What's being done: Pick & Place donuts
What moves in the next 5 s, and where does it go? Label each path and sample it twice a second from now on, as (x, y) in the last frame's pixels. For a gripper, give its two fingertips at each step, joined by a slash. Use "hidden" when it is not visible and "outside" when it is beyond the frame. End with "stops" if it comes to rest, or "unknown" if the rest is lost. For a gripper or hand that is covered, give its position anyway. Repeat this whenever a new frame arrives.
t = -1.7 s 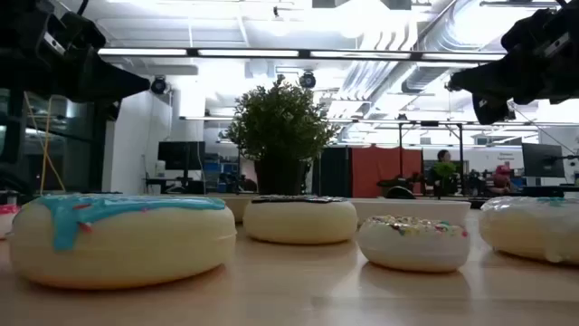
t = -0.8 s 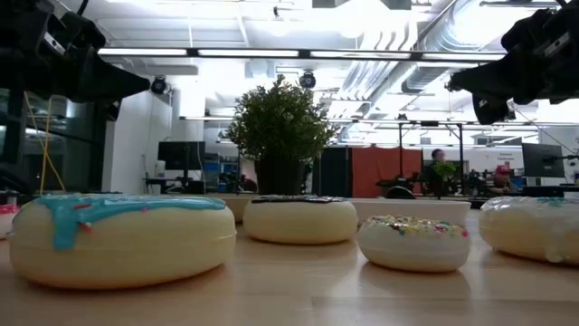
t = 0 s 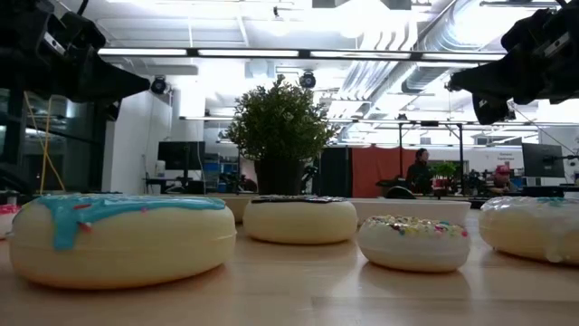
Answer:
robot's left gripper: (146, 85)/(145, 84) (146, 85)/(145, 84) (146, 85)/(145, 84) (139, 71)/(139, 70) (147, 53)/(147, 53) (130, 7)/outside (32, 7)/outside (15, 103)/outside outside (12, 209)/outside (15, 208)/outside

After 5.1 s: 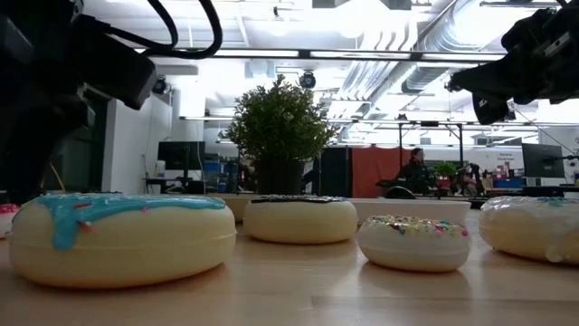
small pink-frosted donut: (2, 221) (2, 221) (2, 221) (2, 216) (3, 205) (5, 193) (59, 147) (128, 149) (145, 162) (148, 174) (148, 184)
robot's left gripper: (18, 208)/outside (21, 210)/outside (16, 227)/outside (6, 238)/outside outside (6, 209)/outside (67, 164)/(48, 155) (138, 166)/(149, 163) (170, 168)/(184, 171) (167, 183)/(173, 188) (152, 195)/(141, 197)

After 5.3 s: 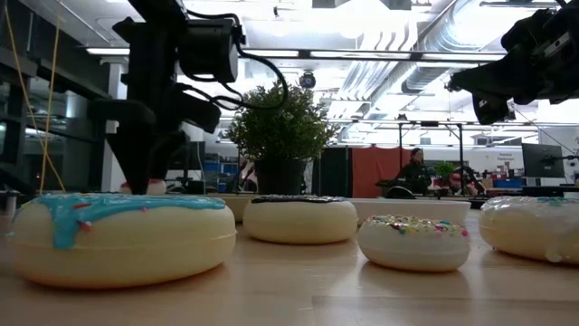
robot's left gripper: (157, 196)/(143, 199) (163, 197)/(147, 199) (164, 197)/(141, 199) (172, 183)/(149, 186) (206, 135)/(143, 137) (195, 90)/(97, 102) (219, 81)/(126, 83) (182, 141)/(67, 142) (184, 180)/(74, 186) (195, 195)/(94, 202) (183, 204)/(82, 212)

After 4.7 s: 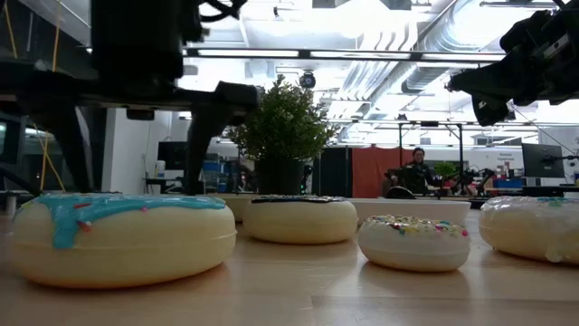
small cream donut with dark topping: hidden hidden hidden hidden hidden hidden (147, 148) (160, 138) (175, 142) (186, 160) (191, 176)
robot's left gripper: (190, 205)/(92, 213) (192, 209)/(90, 222) (179, 223)/(74, 234) (178, 232)/(72, 244) (173, 234)/(79, 244) (163, 235)/(95, 243) (181, 190)/(121, 194) (175, 142)/(142, 132) (184, 157)/(190, 152) (190, 166)/(200, 167) (192, 183)/(197, 186)

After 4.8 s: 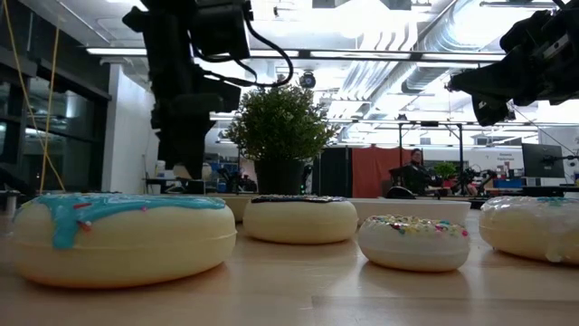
small cream donut with dark topping: (192, 170) (191, 184) (190, 196) hidden hidden hidden hidden hidden hidden hidden hidden
robot's left gripper: (191, 176)/(199, 178) (195, 193)/(193, 197) (195, 199)/(191, 205) (195, 198)/(189, 207) (207, 186)/(201, 196) (212, 146)/(205, 146) (189, 98)/(170, 58) (228, 69)/outside (376, 31)/outside (417, 109)/(352, 96) (448, 172)/(378, 188)

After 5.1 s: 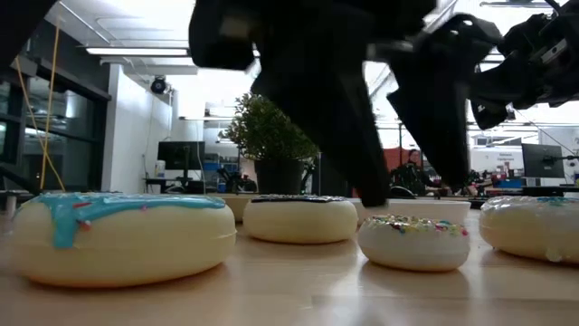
small white donut with rainbow sprinkles: (413, 244) (413, 244) (413, 244) (413, 244) (413, 244) (413, 244) (414, 243) (418, 243) (417, 242) (414, 159) (376, 74)
robot's left gripper: (459, 185)/(387, 207) (460, 191)/(390, 209) (460, 201)/(382, 218) (457, 207)/(374, 222) (472, 218)/(385, 236) (468, 220)/(384, 234) (462, 247)/(376, 265) (457, 252)/(374, 271) (439, 256)/(385, 268) (430, 176)/(404, 176) (373, 104)/(373, 74)

